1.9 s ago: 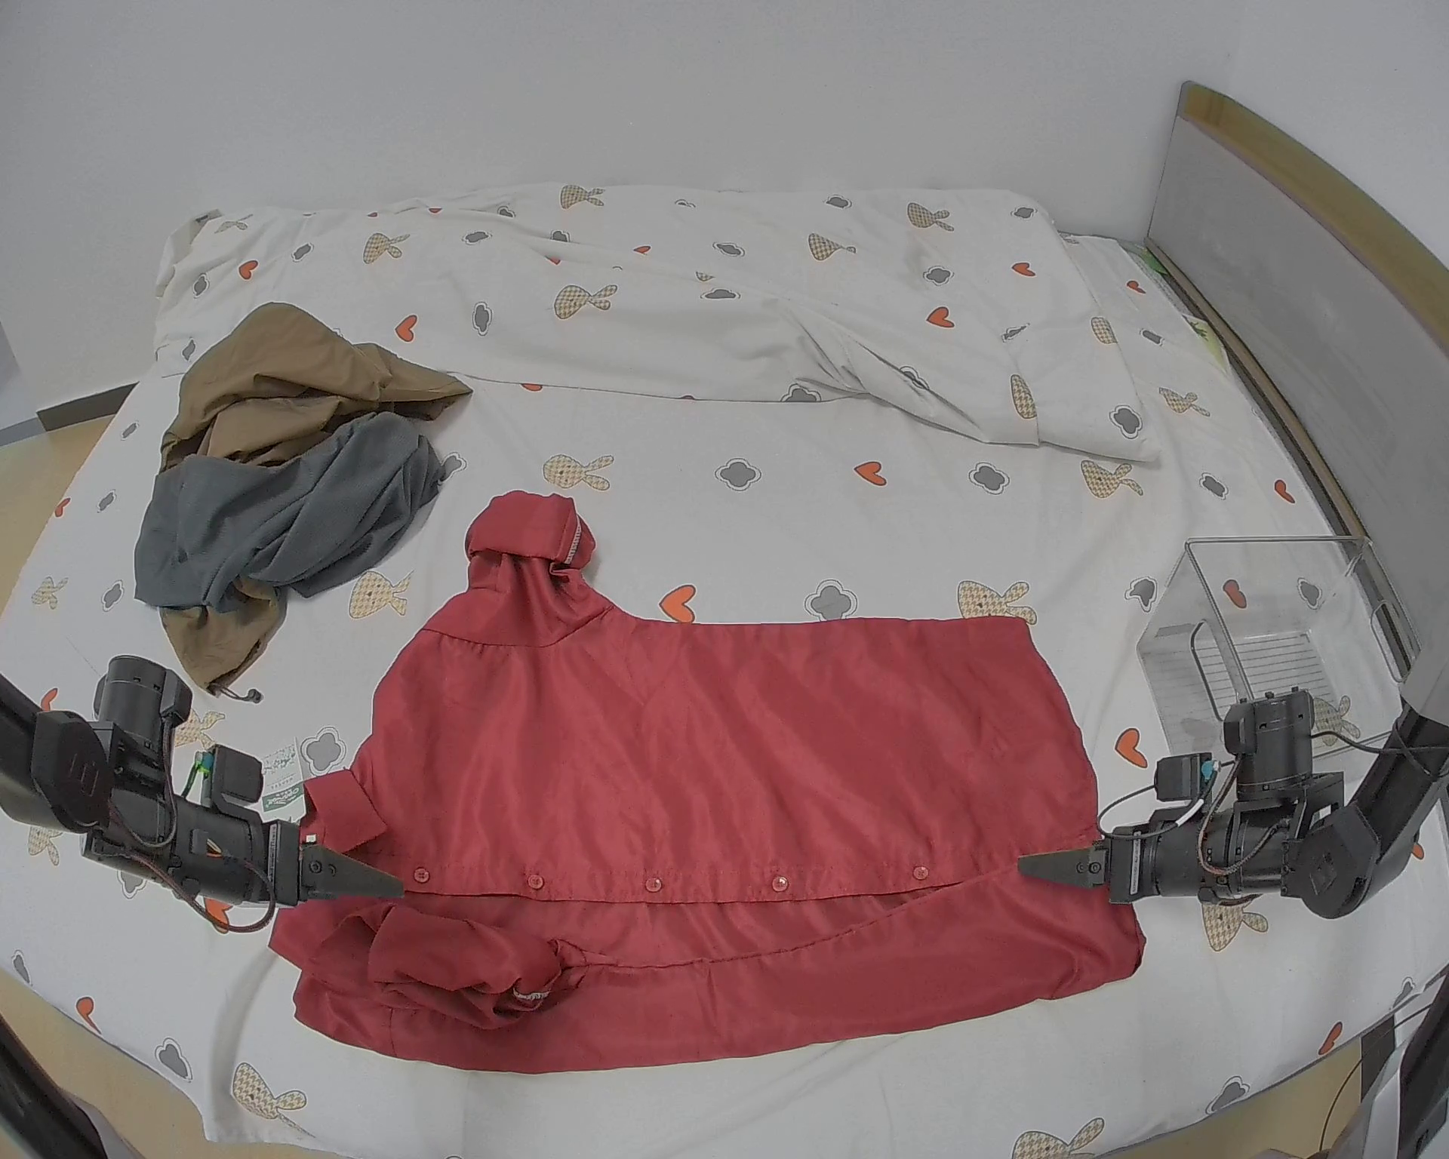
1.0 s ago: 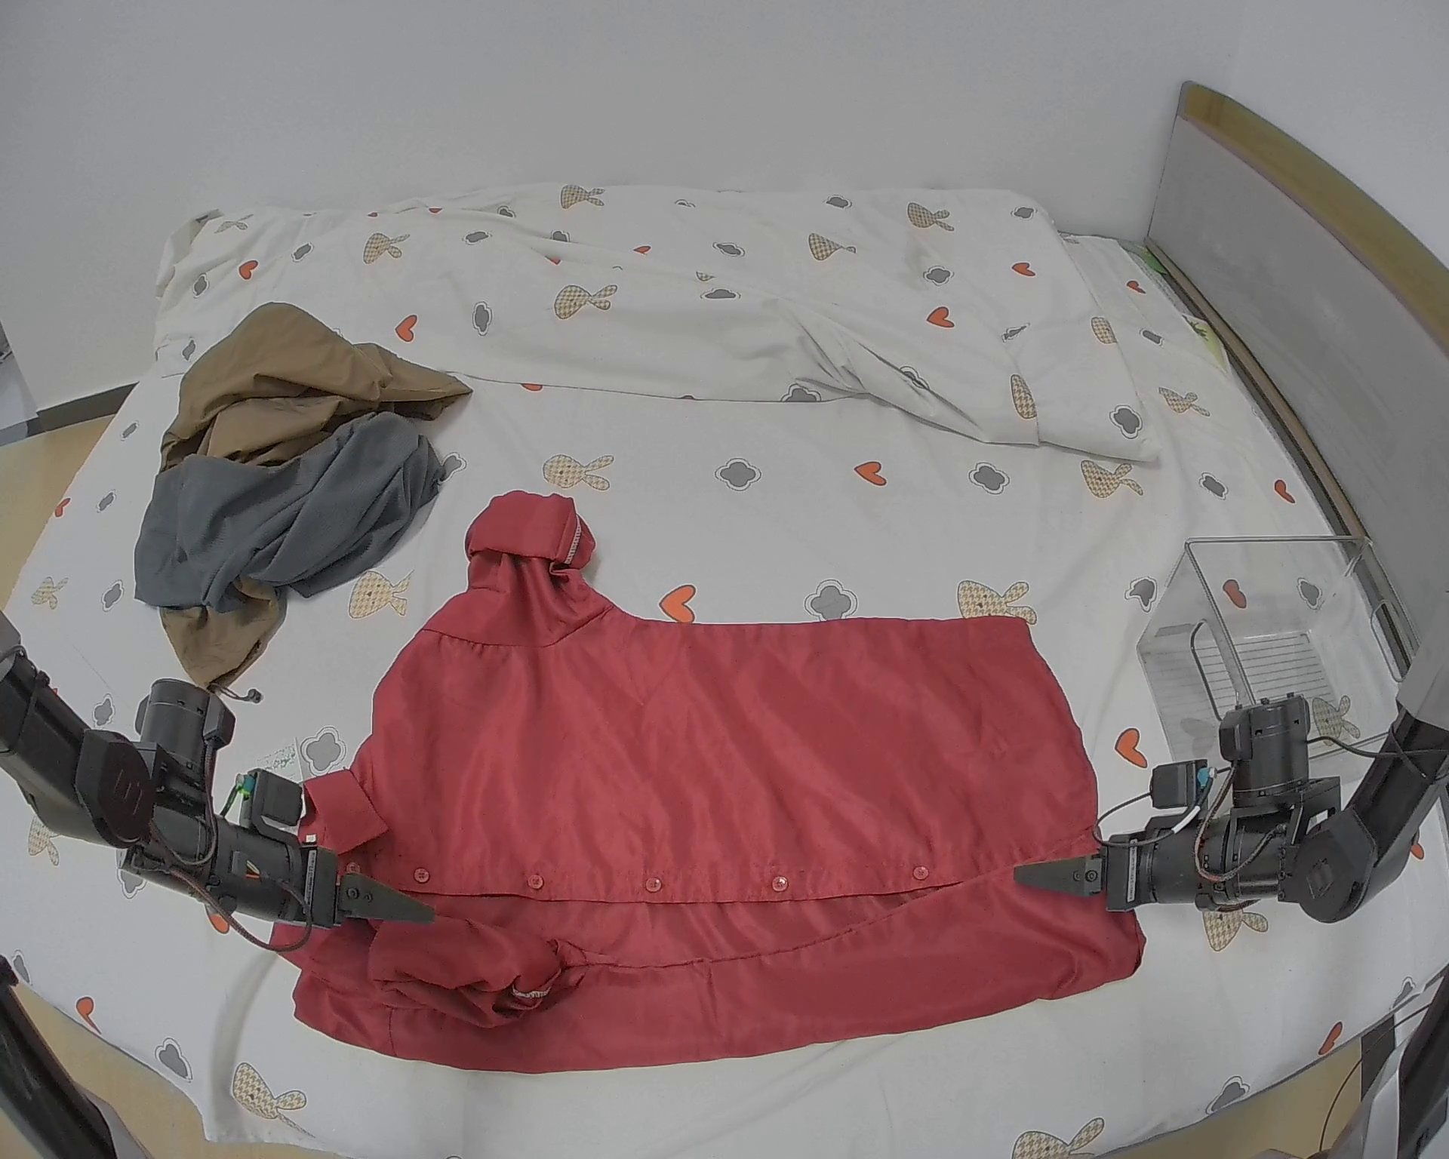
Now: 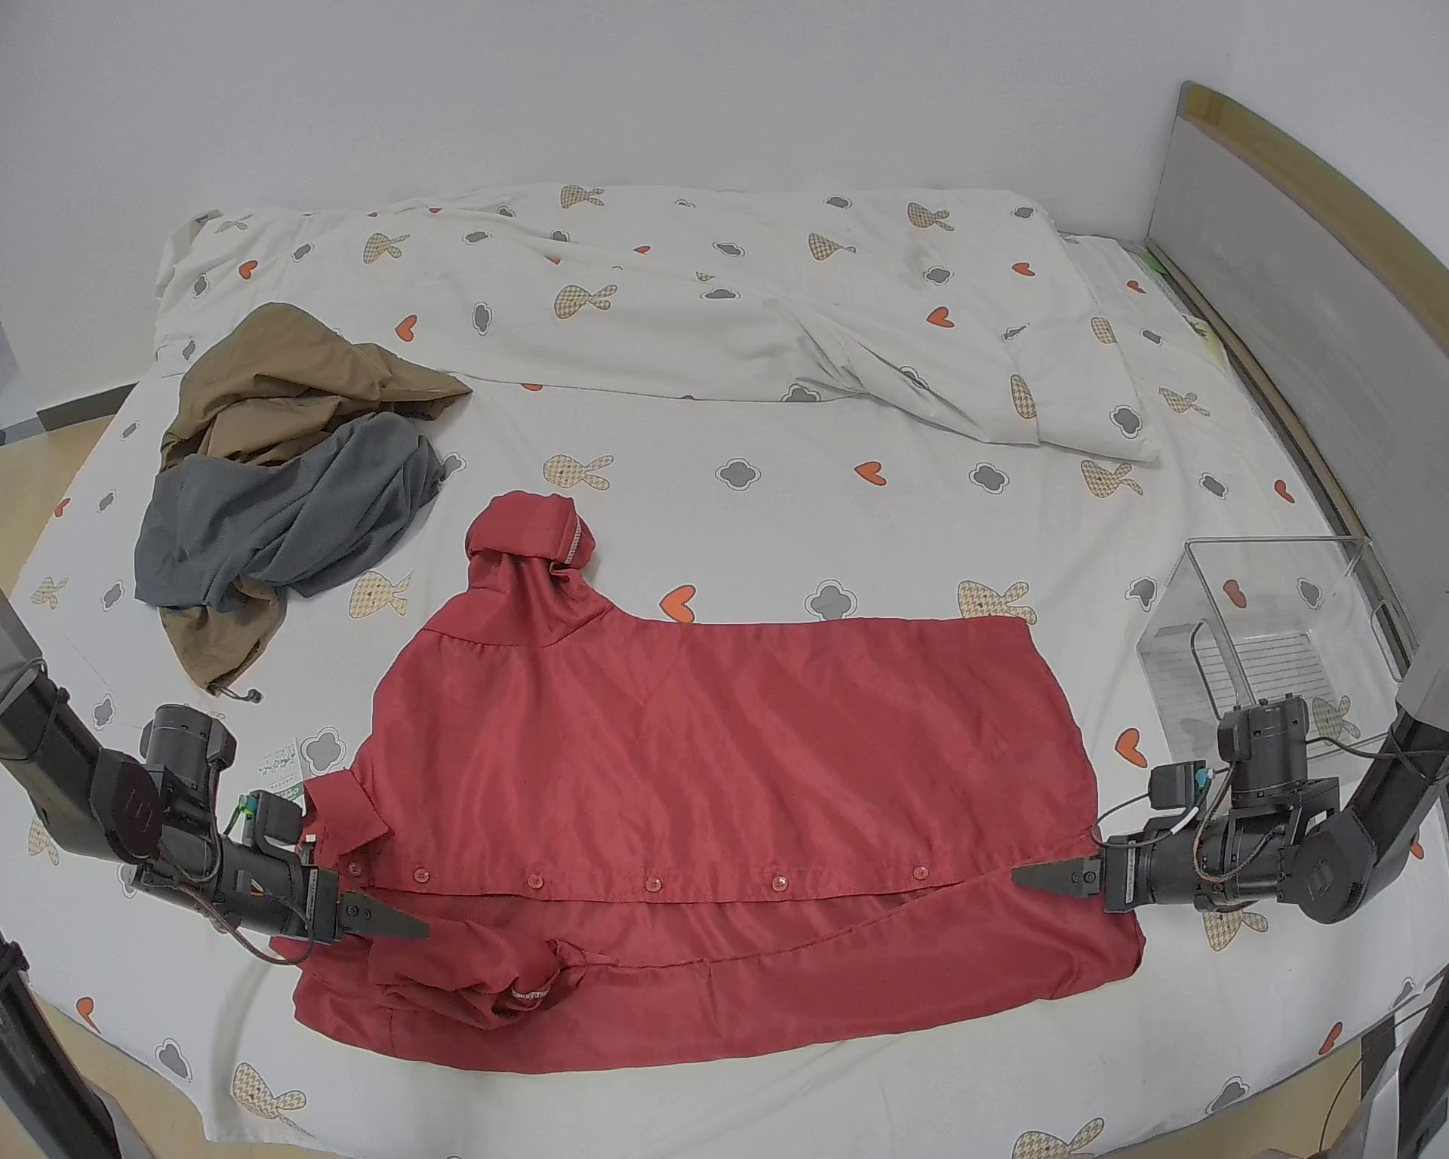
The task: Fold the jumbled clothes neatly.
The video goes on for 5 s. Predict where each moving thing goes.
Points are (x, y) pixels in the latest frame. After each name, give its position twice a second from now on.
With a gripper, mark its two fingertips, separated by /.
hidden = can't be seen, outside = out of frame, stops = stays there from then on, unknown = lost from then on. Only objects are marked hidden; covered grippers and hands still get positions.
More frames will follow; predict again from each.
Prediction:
robot's left gripper: (364, 915)/(428, 920) (339, 899)/(400, 900) (355, 928)/(413, 930) (395, 938)/(411, 939) (366, 910)/(369, 910) (370, 896)/(373, 896) (377, 896)/(380, 896) (378, 885)/(380, 885) (383, 864)/(387, 863) (345, 856)/(398, 847) (247, 752)/(302, 689)
robot's right gripper: (1015, 865)/(1078, 852) (1015, 865)/(1078, 852) (1014, 865)/(1078, 852) (1014, 865)/(1077, 852) (1010, 870)/(1074, 857) (1006, 874)/(1071, 861) (1008, 871)/(1059, 861) (1058, 855)/(1062, 854) (1072, 843)/(1076, 842) (1046, 849)/(1105, 841) (1095, 765)/(1158, 760)

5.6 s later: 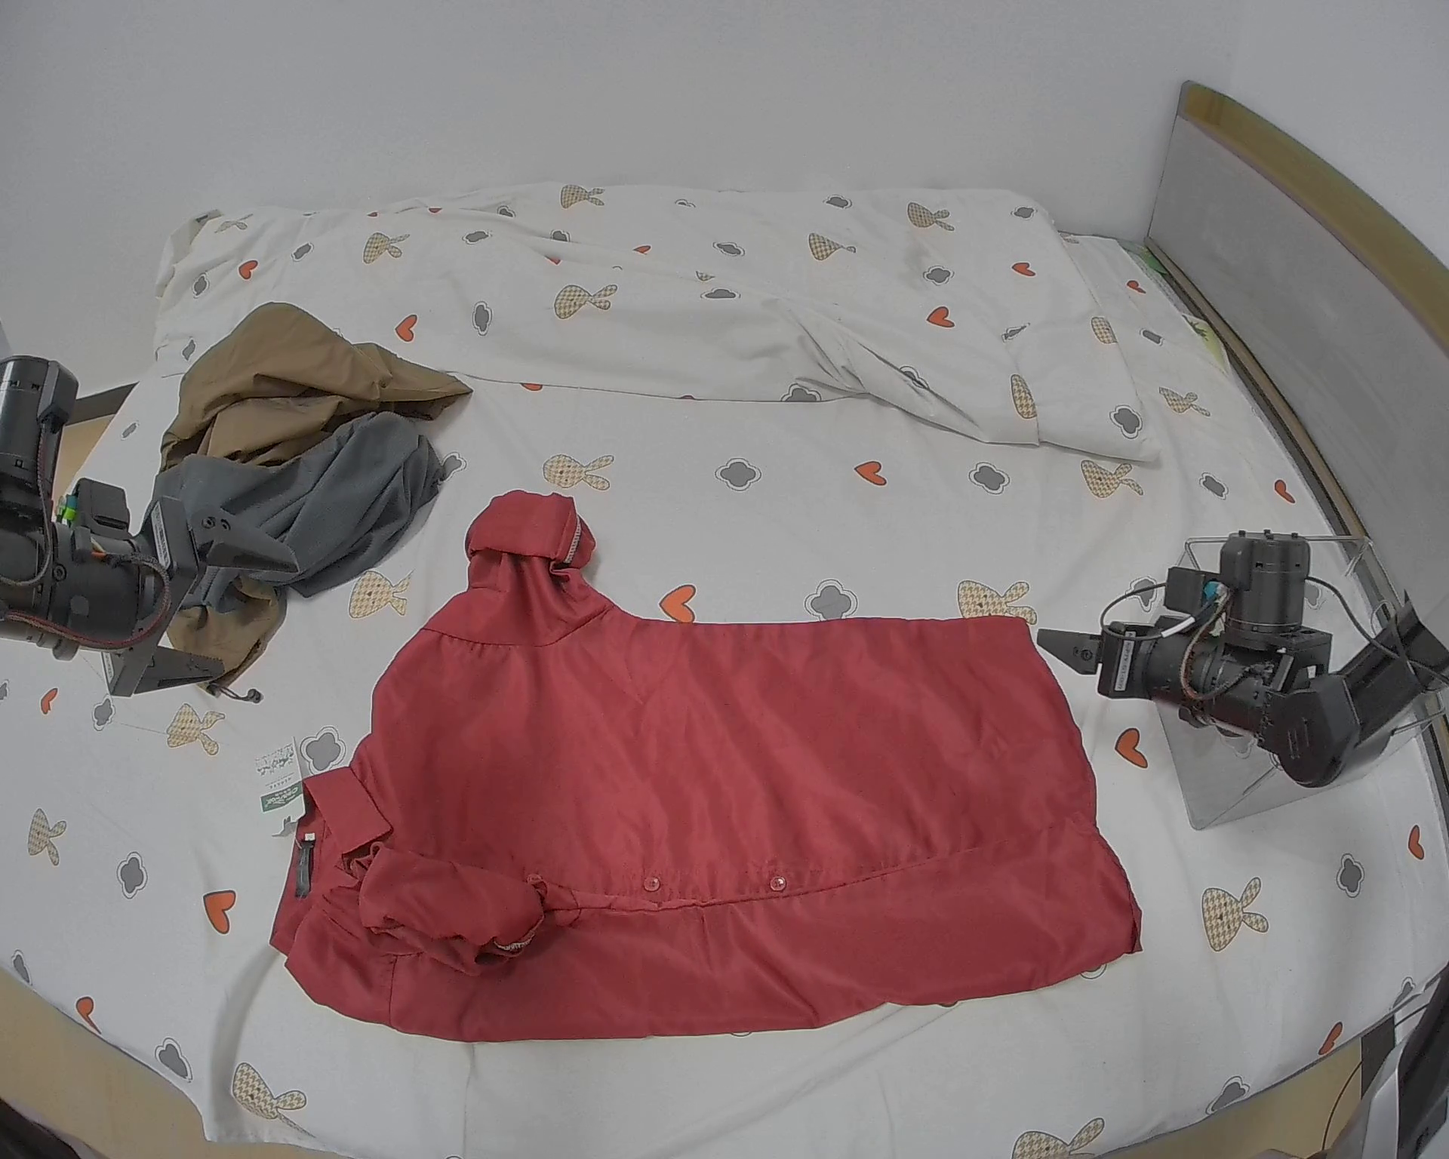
robot's left gripper: (228, 656)/(297, 559) (266, 684)/(338, 603) (311, 717)/(368, 658) (322, 735)/(379, 681) (328, 740)/(387, 690) (339, 751)/(398, 703) (345, 756)/(405, 709) (365, 701)/(434, 666) (367, 618)/(428, 604) (396, 624)/(455, 620) (466, 633)/(506, 633)
robot's right gripper: (1044, 625)/(1123, 630) (1007, 610)/(1069, 631) (1006, 604)/(1062, 626) (993, 623)/(1049, 643) (969, 629)/(1025, 649) (1006, 621)/(1009, 622) (1017, 645)/(1021, 646) (1021, 653)/(1025, 653) (1022, 696)/(1026, 695) (1017, 706)/(1021, 705) (1003, 727)/(1007, 727)

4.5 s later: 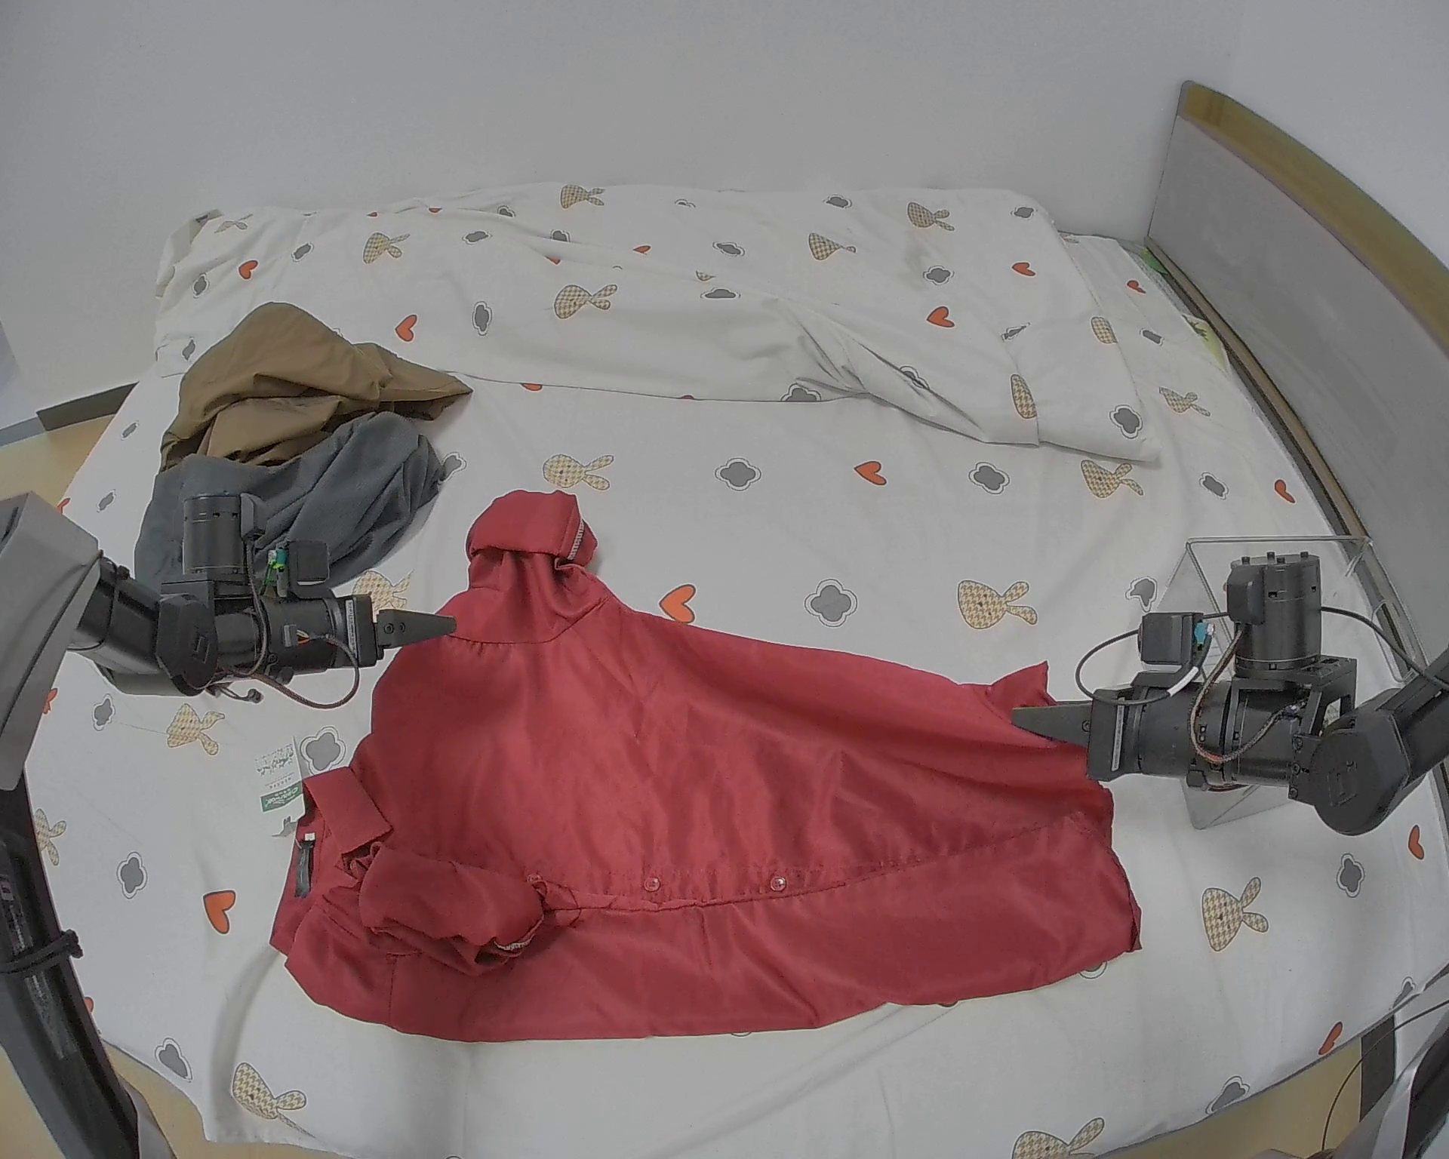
red shirt: (684, 810) (684, 814) (686, 816) (687, 826) (685, 841) (682, 856) (679, 865) (677, 865) (677, 865) (682, 860) (693, 826)
robot's left gripper: (396, 624)/(455, 620) (466, 633)/(506, 633) (474, 647)/(477, 647) (449, 704)/(452, 704) (437, 752)/(440, 753) (414, 752)/(473, 771) (400, 607)/(464, 633) (451, 572)/(509, 608) (496, 613)/(550, 645) (523, 636)/(526, 638) (500, 552)/(503, 554)
robot's right gripper: (1017, 706)/(1021, 705) (1003, 727)/(1007, 727) (1013, 720)/(1017, 719) (1045, 702)/(1049, 701) (1059, 722)/(1063, 722) (1043, 753)/(1047, 753) (1023, 781)/(1028, 780) (1018, 797)/(1022, 796) (1021, 802)/(1025, 800) (1021, 800)/(1025, 799) (1027, 680)/(1031, 680)

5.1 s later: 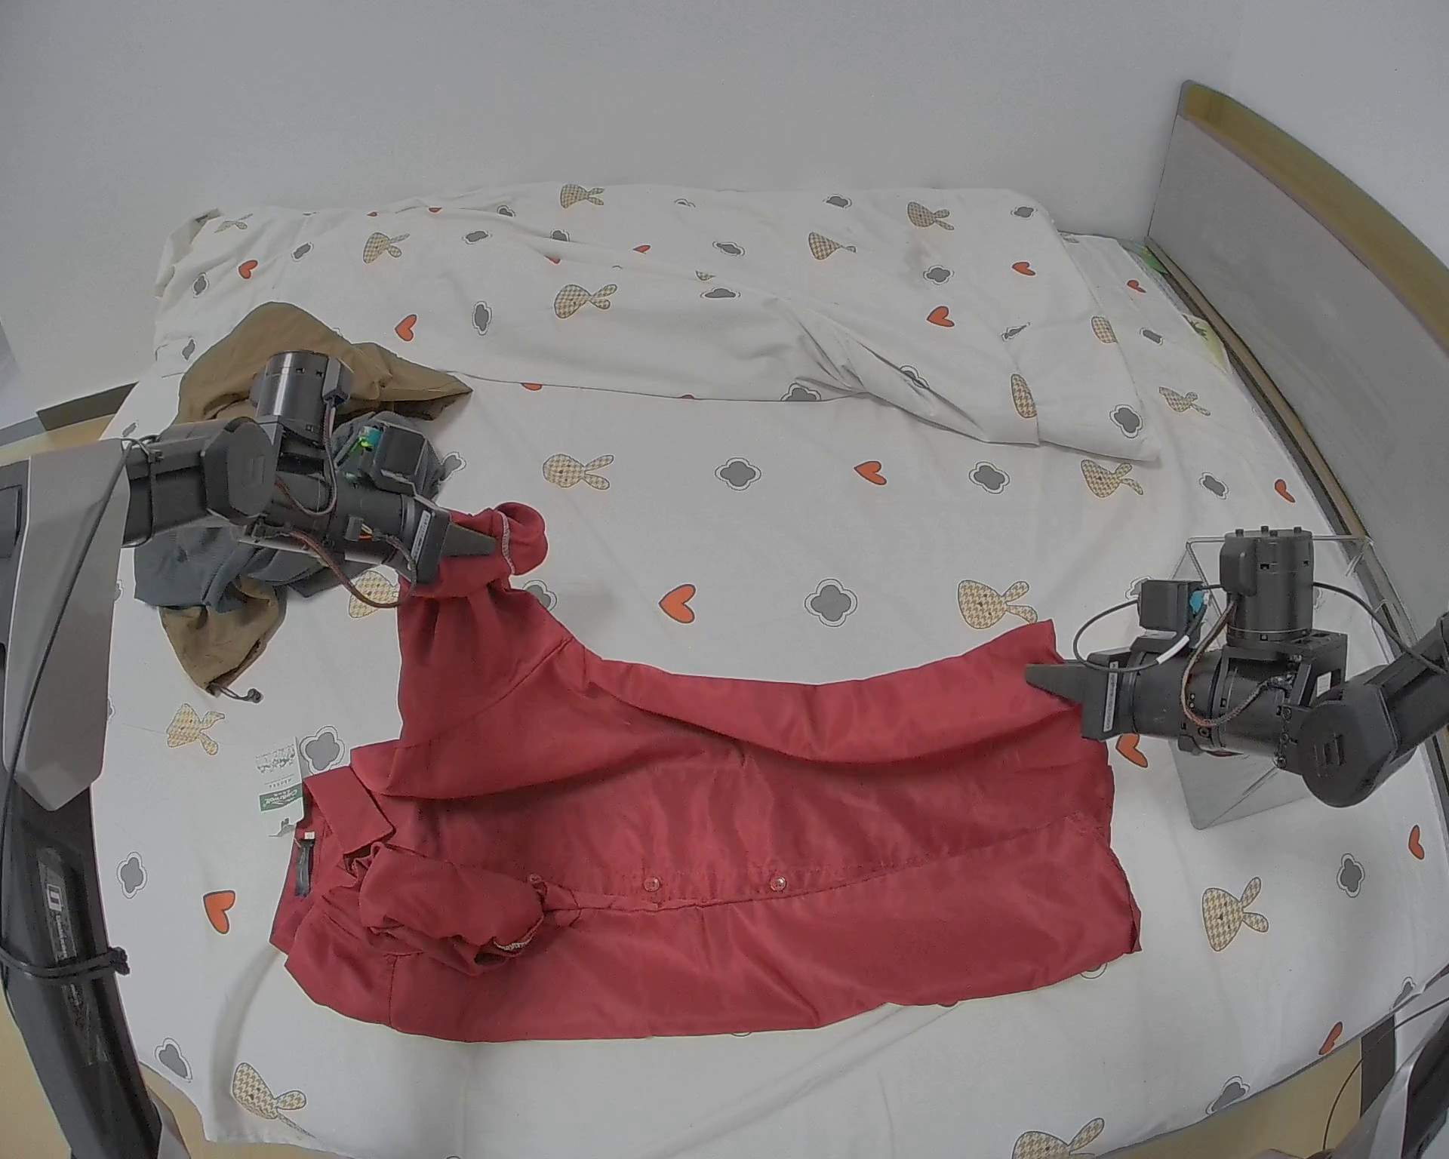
red shirt: (695, 819) (688, 807) (691, 836) (691, 872) (691, 885) stops
robot's left gripper: (496, 537)/(500, 540) (474, 486)/(479, 488) (468, 639)/(472, 642) (447, 753)/(451, 757) (463, 798)/(467, 802) (464, 809)/(467, 813) (457, 805)/(461, 808) (448, 800)/(452, 803) (415, 778)/(419, 781) stops
robot's right gripper: (1030, 661)/(1034, 661) (1033, 651)/(1037, 651) (1053, 678)/(1058, 677) (1064, 764)/(1068, 763) (1062, 777)/(1066, 776) (1047, 789)/(1090, 780) (1048, 771)/(1120, 765) (1039, 730)/(1087, 782) (1037, 728)/(1082, 789) (1077, 745)/(1119, 807) (1065, 777)/(1110, 832)

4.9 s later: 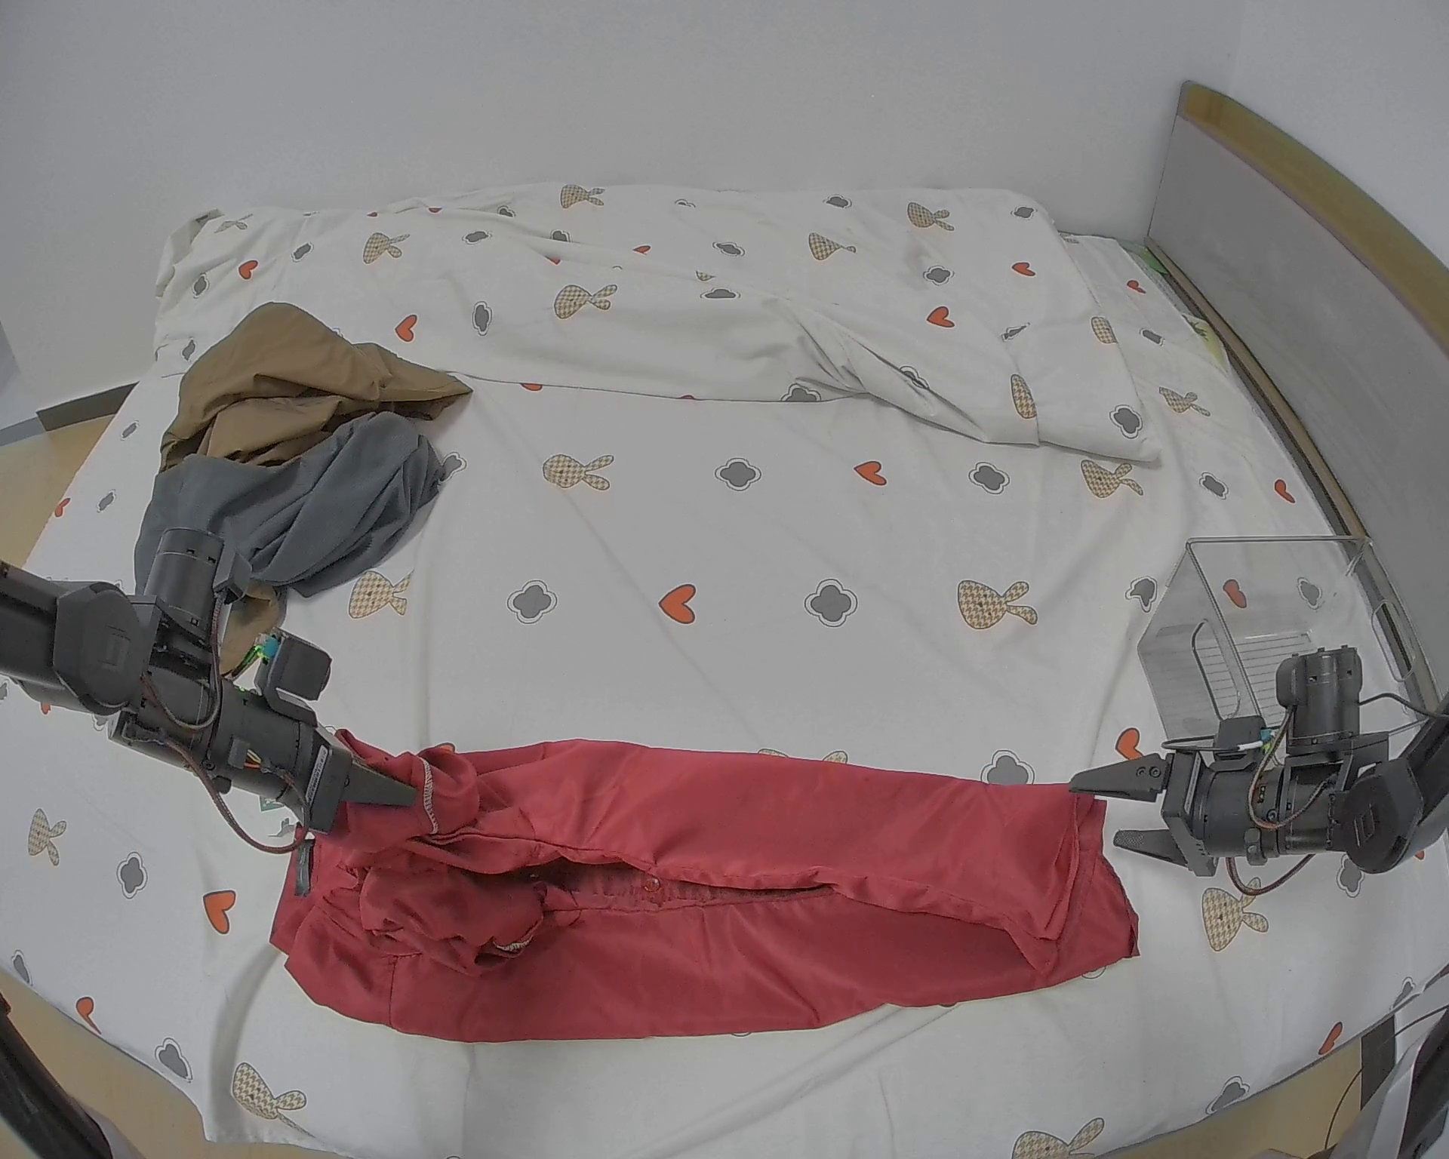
red shirt: (684, 887) (684, 887) (684, 887) (692, 878) (700, 869) stops
robot's left gripper: (415, 782)/(419, 785) (418, 786)/(422, 790) (419, 790)/(423, 793) (419, 790)/(423, 793) (430, 784)/(434, 787) (462, 810)/(466, 813) (471, 828)/(475, 831) (465, 825)/(469, 829) (461, 828)/(465, 831) stops
robot's right gripper: (1074, 778)/(1118, 834) (1039, 782)/(1086, 836) (1020, 797)/(1071, 848) (1069, 790)/(1072, 793) (1083, 678)/(1086, 681) (1073, 660)/(1075, 664) (1056, 668)/(1087, 706) (1048, 689)/(1094, 744) (1046, 682)/(1092, 738) (1039, 684)/(1086, 738) (1023, 694)/(1071, 747)

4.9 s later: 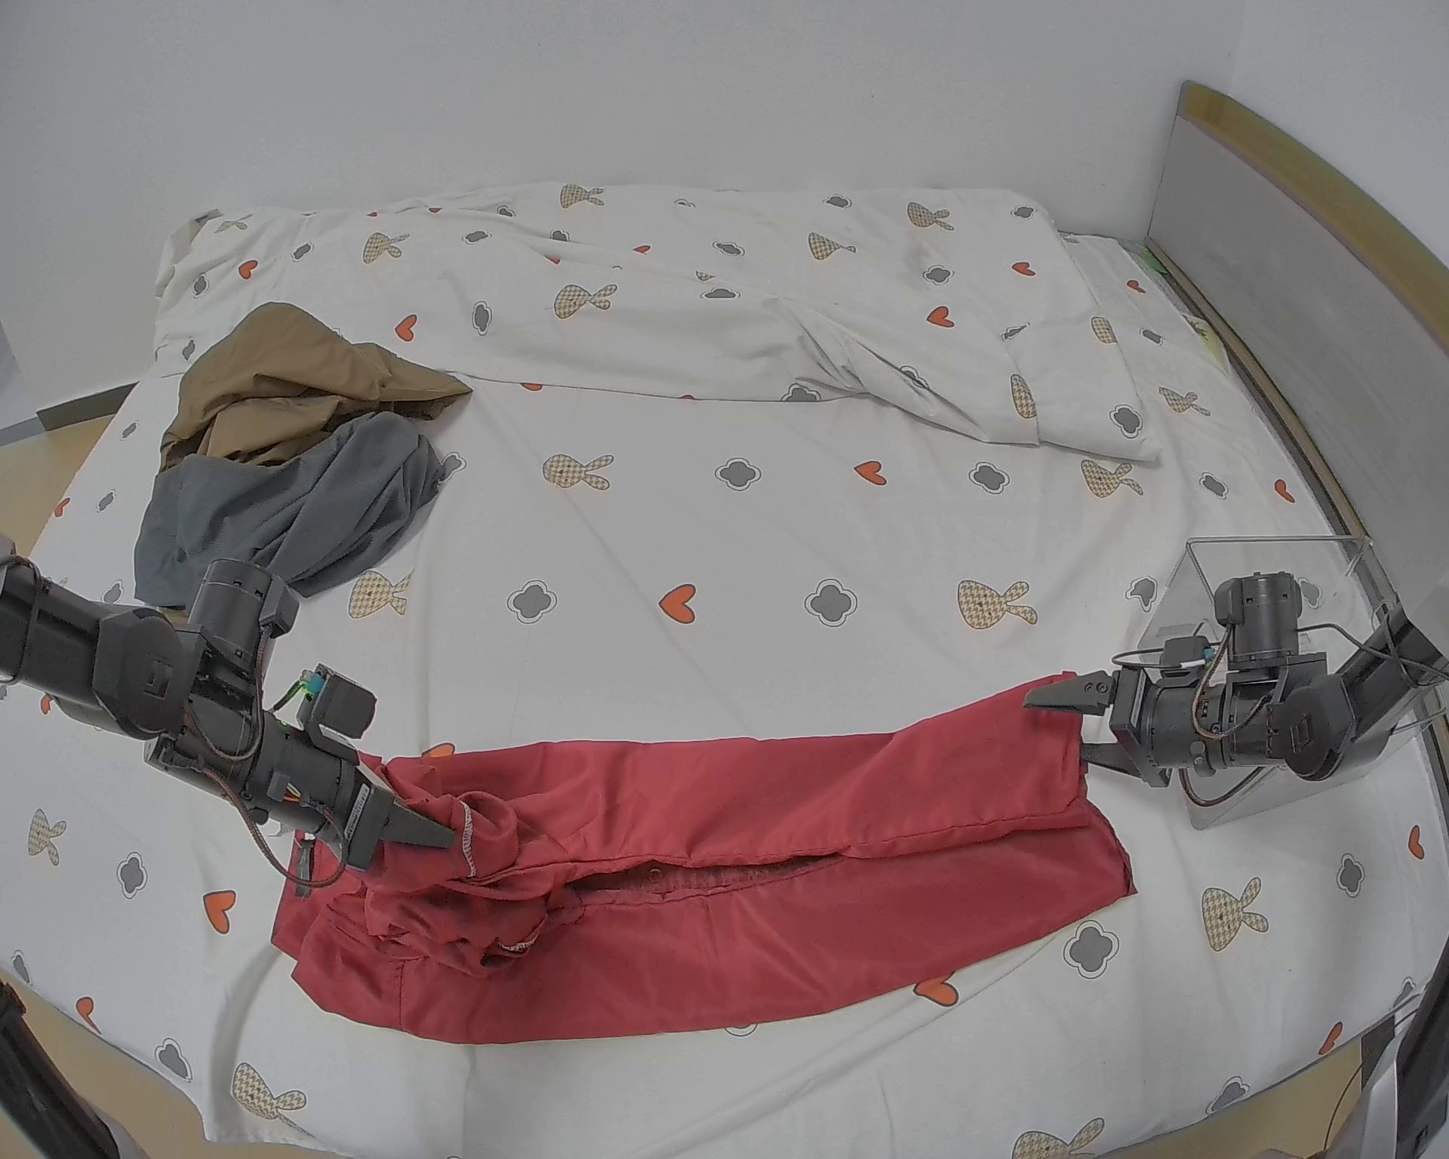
robot's left gripper: (454, 824)/(458, 828) (454, 826)/(458, 830) (454, 825)/(458, 828) (455, 826)/(458, 830) (471, 848)/(475, 852) (480, 858)/(484, 861) (476, 852)/(480, 855) (442, 817)/(507, 858) (344, 786)/(407, 792) (359, 826)/(418, 822) (386, 797)/(444, 768)
robot's right gripper: (1028, 692)/(1076, 745) (1024, 687)/(1072, 740) (1014, 693)/(1062, 745) (1049, 716)/(1052, 720) (1063, 660)/(1065, 663) (1046, 656)/(1079, 695) (1062, 628)/(1106, 686) (967, 669)/(1018, 716) (927, 726)/(974, 767) (936, 743)/(982, 786) (930, 752)/(977, 794)

